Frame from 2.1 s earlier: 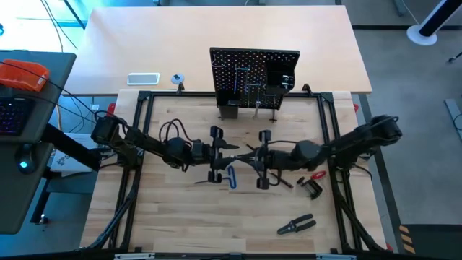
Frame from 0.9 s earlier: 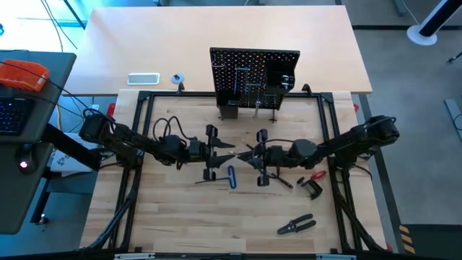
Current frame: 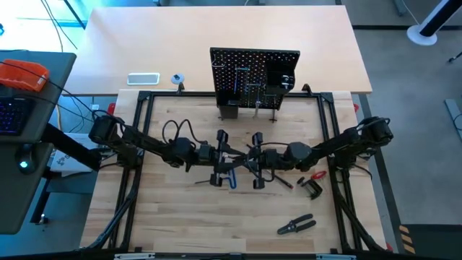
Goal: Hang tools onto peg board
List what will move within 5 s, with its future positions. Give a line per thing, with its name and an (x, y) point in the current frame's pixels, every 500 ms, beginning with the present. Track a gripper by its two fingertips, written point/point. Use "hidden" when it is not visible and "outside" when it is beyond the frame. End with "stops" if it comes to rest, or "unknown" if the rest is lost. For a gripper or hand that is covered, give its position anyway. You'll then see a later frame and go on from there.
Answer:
small silver wrench: (233, 157) (231, 158) (230, 159) (230, 159) (230, 159) (231, 160) (231, 161) (232, 151) (234, 141) (233, 142) hidden
short black tool bit: (250, 147) (250, 147) (250, 147) (250, 147) (250, 147) (250, 147) (250, 147) (252, 140) (255, 134) stops
robot's left gripper: (245, 154)/(244, 162) (240, 154)/(239, 161) (241, 156)/(240, 162) (244, 159)/(242, 166) (244, 161)/(243, 165) (243, 163)/(242, 167) (243, 167)/(243, 167) (245, 169)/(245, 169) (233, 148)/(233, 149) (228, 146)/(230, 152) (230, 162)/(230, 162)
robot's right gripper: (233, 161)/(233, 161) (235, 163)/(235, 163) (234, 162)/(234, 162) (234, 162)/(234, 162) (234, 161)/(234, 161) (232, 163)/(232, 161) (231, 166)/(232, 160) (234, 169)/(235, 167) (245, 164)/(247, 159) (244, 163)/(246, 159) (244, 154)/(246, 150)

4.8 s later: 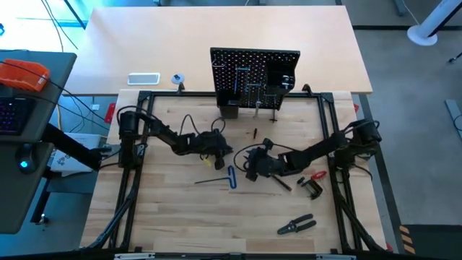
robot's left gripper: (229, 153)/(230, 155) (229, 167)/(229, 167) (229, 167)/(229, 167) (230, 167)/(230, 167) (230, 167)/(230, 167) (231, 166)/(231, 167) (233, 159)/(232, 164) (232, 161)/(231, 168) (232, 157)/(231, 165) stops
robot's right gripper: (243, 156)/(246, 152) (248, 162)/(249, 158) (249, 165)/(250, 162) (248, 164)/(248, 163) (249, 164)/(249, 163) (247, 165)/(248, 165) (248, 165)/(248, 165) (247, 165)/(247, 164) (246, 164)/(246, 163) (245, 159)/(246, 159) (244, 159)/(244, 159)

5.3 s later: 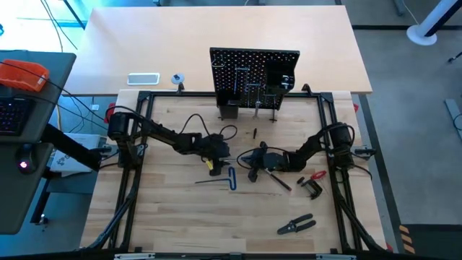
small silver wrench: (233, 160) (233, 160) (233, 159) (232, 160) (232, 154) (233, 138) (234, 128) (235, 129) (234, 133) stops
robot's left gripper: (229, 155)/(229, 163) (224, 154)/(223, 159) (224, 157)/(223, 160) (224, 157)/(224, 160) (226, 154)/(226, 157) (227, 135)/(228, 139) (228, 124)/(230, 128) (230, 130)/(233, 134) (226, 133)/(228, 136) stops
robot's right gripper: (243, 161)/(243, 161) (243, 161)/(243, 161) (242, 161)/(242, 161) (244, 161)/(245, 159) (254, 159)/(256, 156) (262, 161)/(264, 158) (256, 162)/(258, 159) (241, 154)/(243, 151) (232, 148)/(233, 144) (226, 146)/(227, 142) (227, 140)/(228, 137)

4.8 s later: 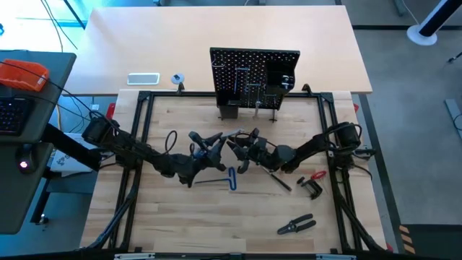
robot's left gripper: (223, 134)/(226, 137) (224, 135)/(226, 139) (225, 137)/(227, 140) (226, 138)/(229, 142) (227, 143)/(231, 150) stops
robot's right gripper: (227, 141)/(228, 138) (227, 141)/(228, 137) (225, 136)/(227, 133) (226, 134)/(226, 133) (225, 131)/(225, 131) (231, 127)/(231, 127) (244, 122)/(244, 122) (247, 120)/(247, 120) (247, 118)/(247, 118) (248, 115)/(248, 115) (247, 114)/(248, 114)

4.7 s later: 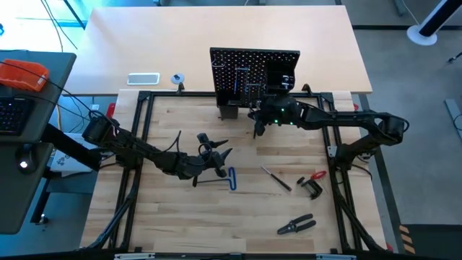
short black tool bit: (255, 134) (255, 134) (255, 134) hidden hidden (255, 134) hidden hidden hidden hidden (247, 167)
robot's left gripper: (229, 140)/(232, 147) (229, 140)/(232, 147) (229, 140)/(232, 147) (228, 142)/(231, 149) (228, 144)/(231, 152) (229, 151)/(231, 158) (232, 167)/(234, 175) (233, 173)/(233, 181) (232, 175)/(233, 183) (232, 174)/(233, 181) (235, 168)/(237, 175)
robot's right gripper: (248, 115)/(248, 115) (247, 114)/(248, 113) (246, 117)/(247, 115) (247, 132)/(249, 129) (252, 151)/(253, 148) (257, 163)/(259, 159) (251, 142)/(255, 139) (249, 138)/(255, 135) (251, 148)/(252, 148) (250, 166)/(250, 166) (250, 171)/(250, 171)

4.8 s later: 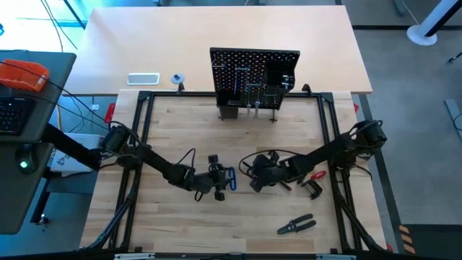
short black tool bit: (246, 165) (248, 168) (250, 171) (252, 165) (253, 160) (260, 144) (269, 105) (275, 74) hidden hidden hidden
robot's left gripper: (234, 169)/(235, 177) (237, 164)/(238, 171) (247, 169)/(246, 176) (250, 163)/(249, 171) (249, 158)/(247, 166) (249, 156)/(248, 164) (248, 165)/(246, 173) (246, 175)/(244, 183) (245, 177)/(243, 186) stops
robot's right gripper: (250, 169)/(251, 168) (250, 174)/(250, 174) (254, 174)/(254, 173) (257, 168)/(257, 167) (258, 165)/(258, 164) (261, 155)/(261, 155) (274, 112)/(274, 111) (275, 72)/(276, 72) (277, 72)/(277, 72) (277, 74)/(280, 72) (274, 79)/(279, 72)

